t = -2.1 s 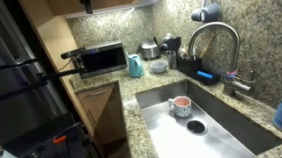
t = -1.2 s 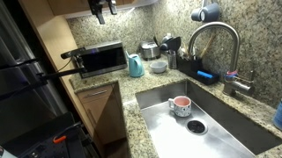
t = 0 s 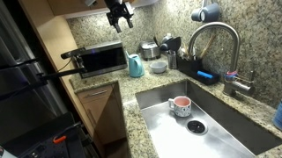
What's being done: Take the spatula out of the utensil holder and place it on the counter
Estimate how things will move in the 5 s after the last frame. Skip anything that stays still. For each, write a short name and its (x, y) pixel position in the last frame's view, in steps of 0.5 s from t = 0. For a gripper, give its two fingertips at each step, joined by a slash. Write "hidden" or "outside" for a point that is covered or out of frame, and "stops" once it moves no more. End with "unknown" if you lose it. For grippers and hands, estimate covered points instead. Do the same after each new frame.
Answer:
gripper: (132, 28)/(120, 32) (135, 32)/(123, 36) (141, 52)/(129, 51) (138, 57)/(125, 52) (145, 51)/(133, 45) (151, 48)/(142, 41) (155, 46)/(146, 38) (155, 47)/(146, 39) (158, 49)/(149, 41) (159, 53)/(151, 44) (163, 45)/(155, 36)

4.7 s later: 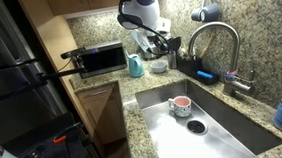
gripper: (160, 50)/(152, 41) (165, 42)/(157, 33) (169, 44)/(161, 35) (171, 44)/(163, 35) (172, 44)/(164, 35) (172, 46)/(165, 37) (174, 49)/(167, 40) (175, 47)/(169, 40) (173, 44)/(171, 41) (173, 43)/(172, 42) (170, 41)/(170, 41)

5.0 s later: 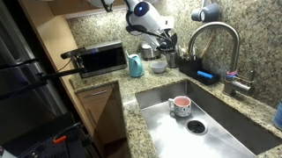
dark grey spatula with metal handle: (173, 45) (172, 44) (174, 42) (175, 39) (176, 37) (177, 35) (175, 34) (171, 33) (171, 27) stops
gripper: (170, 41)/(170, 41) (170, 41)/(169, 41) (172, 38)/(172, 38) (173, 35)/(173, 35) (174, 33)/(173, 33) (176, 28)/(176, 28) (172, 29)/(171, 29) (168, 28)/(167, 28) (169, 20)/(168, 20) stops

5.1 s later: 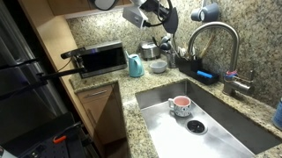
dark grey spatula with metal handle: (171, 27) (172, 28) (172, 29) (171, 30) (167, 32) (161, 38) (154, 43) (150, 48) (146, 54) (145, 56) (142, 60)
gripper: (169, 20)/(169, 20) (169, 20)/(169, 20) (169, 23)/(168, 23) (168, 22)/(168, 21) (166, 24)/(165, 24) (159, 30)/(159, 30) (152, 34)/(152, 34) (150, 40)/(149, 39) (146, 46)/(146, 45) (145, 48)/(145, 47) (143, 51)/(142, 51)

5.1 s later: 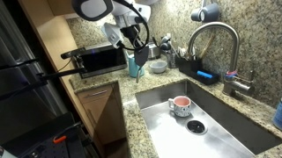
dark grey spatula with metal handle: (141, 61) (142, 63) (143, 64) (147, 66) (150, 66) (151, 66) (151, 66) (151, 66) (150, 68) (150, 71) (149, 71)
gripper: (141, 53)/(140, 53) (137, 59)/(137, 59) (142, 59)/(141, 59) (146, 65)/(145, 65) (151, 62)/(151, 62) (151, 62)/(151, 62) (149, 63)/(149, 62) (151, 62)/(150, 62) (152, 61)/(151, 61) (146, 74)/(146, 74) (145, 75)/(145, 74)

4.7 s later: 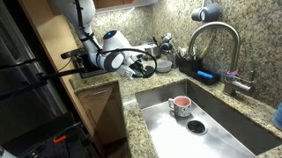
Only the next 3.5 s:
dark grey spatula with metal handle: (149, 72) (149, 71) (148, 74) (145, 78) (142, 81) stops
gripper: (146, 75)/(145, 75) (145, 75)/(145, 74) (144, 75)/(143, 75) (147, 78)/(140, 75) (149, 78)/(139, 74) (149, 65)/(138, 63) (144, 41)/(133, 42) (138, 40)/(127, 43)

